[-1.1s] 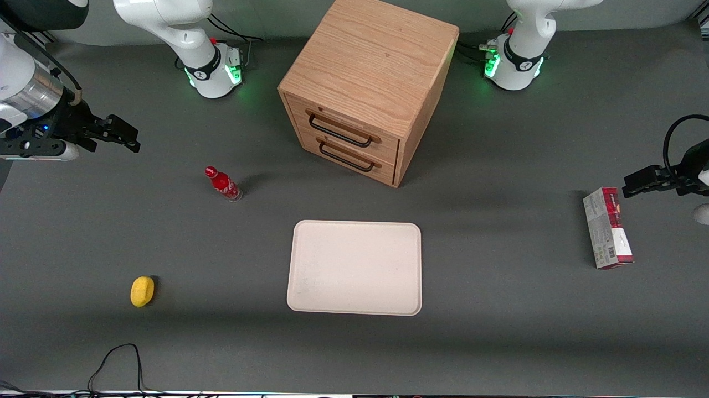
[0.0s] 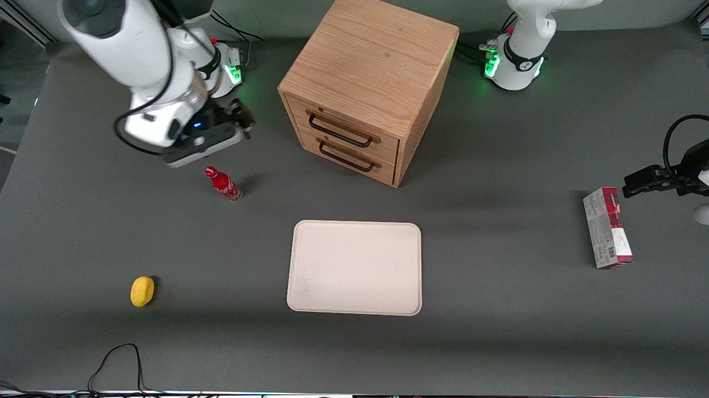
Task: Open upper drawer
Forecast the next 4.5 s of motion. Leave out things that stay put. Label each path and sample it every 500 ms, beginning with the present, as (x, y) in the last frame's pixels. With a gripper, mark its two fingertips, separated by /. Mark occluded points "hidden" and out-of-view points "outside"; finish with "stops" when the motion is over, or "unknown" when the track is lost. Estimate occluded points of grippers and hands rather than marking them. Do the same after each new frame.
wooden upper drawer with black handle: (359, 94) (359, 94) (359, 94) (359, 94) (359, 94) (347, 116) (332, 145) (320, 168) stops
gripper: (208, 153)/(247, 136) (291, 140)/(315, 109) (315, 154)/(333, 122) (324, 158)/(341, 127) (323, 166)/(340, 136) (314, 186)/(331, 156) (285, 226)/(304, 196) (265, 251)/(286, 221) (250, 261)/(274, 230) (181, 260)/(217, 231)

